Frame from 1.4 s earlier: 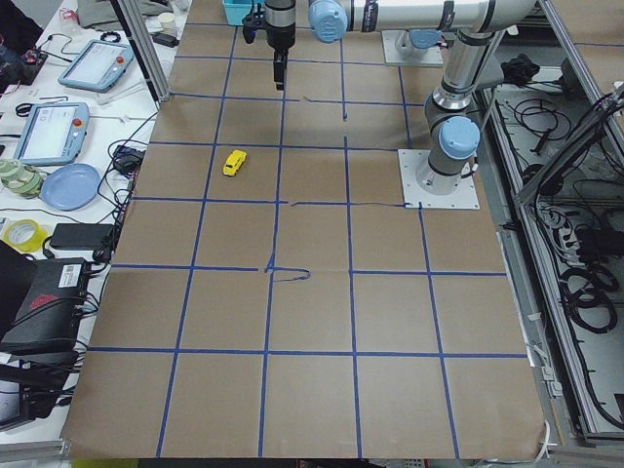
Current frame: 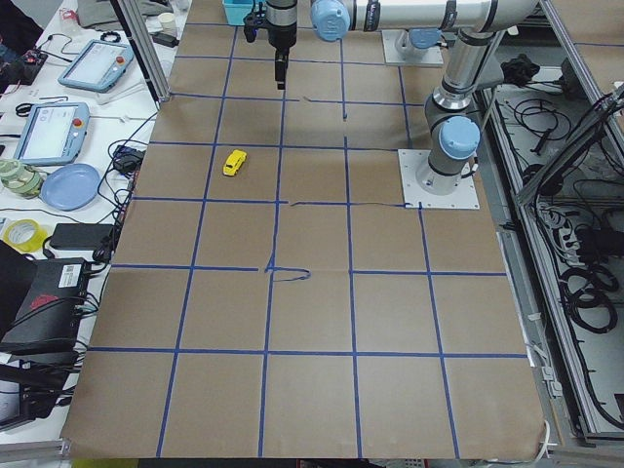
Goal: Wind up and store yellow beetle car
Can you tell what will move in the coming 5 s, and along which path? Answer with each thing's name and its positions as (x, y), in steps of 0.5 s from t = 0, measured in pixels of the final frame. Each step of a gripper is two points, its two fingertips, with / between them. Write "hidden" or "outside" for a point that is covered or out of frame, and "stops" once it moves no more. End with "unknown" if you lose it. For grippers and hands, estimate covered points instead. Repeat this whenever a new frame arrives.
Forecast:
robot's left gripper: (282, 90)/(284, 71) (282, 91)/(284, 71) (282, 91)/(284, 71) (282, 90)/(284, 71) (280, 95)/(281, 76) (270, 110)/(261, 91) (264, 125)/(241, 111) (254, 144)/(231, 134) (250, 158)/(228, 149) (249, 165)/(227, 157) (242, 166)/(225, 160)

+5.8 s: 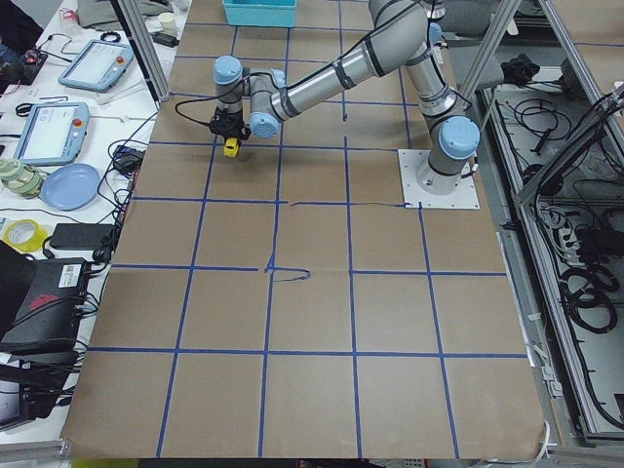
yellow toy beetle car: (233, 144) (238, 140) (242, 135) (242, 141) (239, 152) (237, 164) (235, 178) (234, 184) (233, 187) (232, 185) (230, 175)
robot's left gripper: (238, 148)/(227, 145) (247, 128)/(236, 128) (250, 131)/(238, 131) (248, 138)/(237, 137) (245, 152)/(233, 152) (244, 164)/(232, 163) (242, 180)/(230, 179) (239, 193)/(227, 192) (241, 192)/(217, 188) (242, 193)/(218, 190) (235, 186)/(223, 184)

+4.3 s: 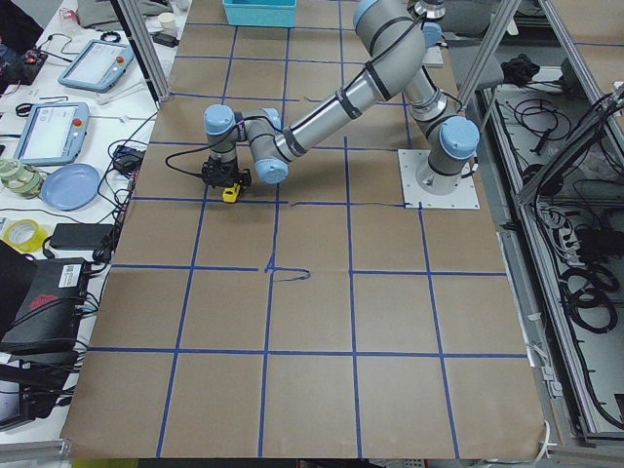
yellow toy beetle car: (233, 189) (231, 179) (229, 169) (237, 144) (237, 146) (235, 154) (233, 167) hidden hidden hidden hidden
robot's left gripper: (242, 192)/(216, 189) (238, 190)/(222, 188) (234, 168)/(222, 167) (242, 140)/(230, 139) (244, 146)/(232, 145) (241, 156)/(230, 155) (239, 171)/(227, 170) (237, 182)/(225, 181) (239, 186)/(222, 184) (237, 183)/(212, 180) (230, 175)/(207, 162)

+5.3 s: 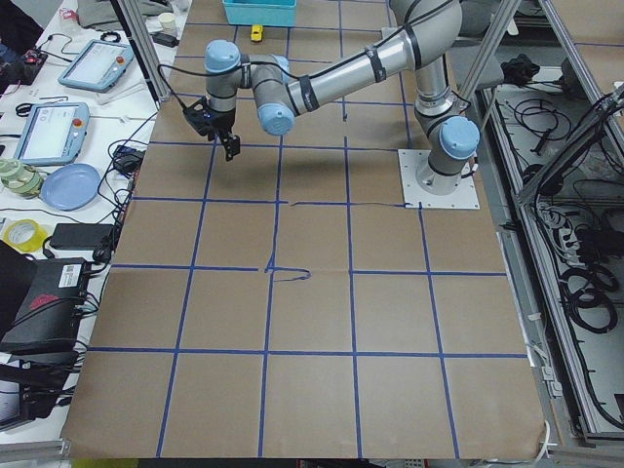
robot's left gripper: (229, 163)/(212, 145) (230, 123)/(221, 102) (245, 95)/(245, 76) (258, 95)/(261, 76) (265, 94)/(268, 74) stops
robot's right gripper: outside outside outside outside (270, 22)/(251, 21) (267, 31)/(248, 30) (267, 36)/(249, 34) (261, 32)/(252, 31) (256, 7)/(246, 5) outside outside

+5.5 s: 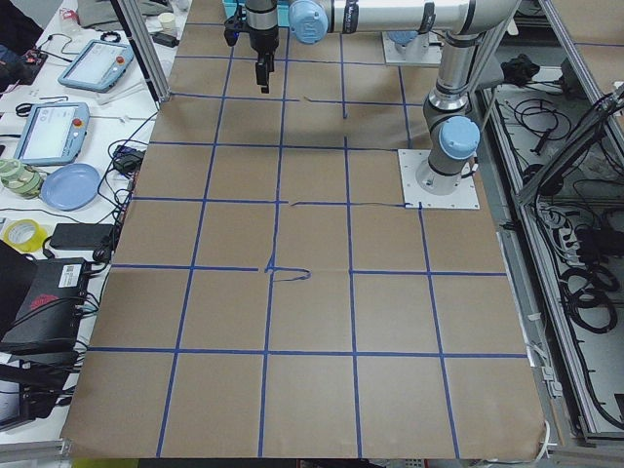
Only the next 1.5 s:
robot's right gripper: (274, 6)/(266, 6) outside outside outside

